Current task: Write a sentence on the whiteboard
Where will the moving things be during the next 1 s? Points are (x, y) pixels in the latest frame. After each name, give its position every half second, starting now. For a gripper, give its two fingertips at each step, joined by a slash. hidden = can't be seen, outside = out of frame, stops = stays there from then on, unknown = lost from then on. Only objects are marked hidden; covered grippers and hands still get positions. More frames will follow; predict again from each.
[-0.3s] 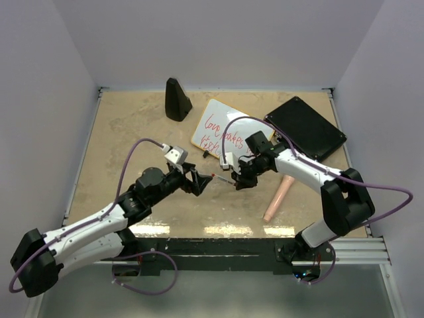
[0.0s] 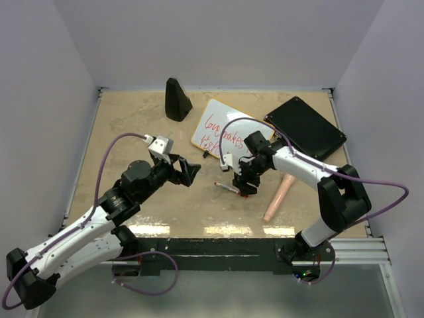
robot's left gripper: (180, 156)/(200, 165) (162, 132)/(186, 139) (152, 124)/(179, 131)
robot's right gripper: (241, 195)/(241, 182) (255, 143)/(265, 117) (271, 104)/(298, 92)

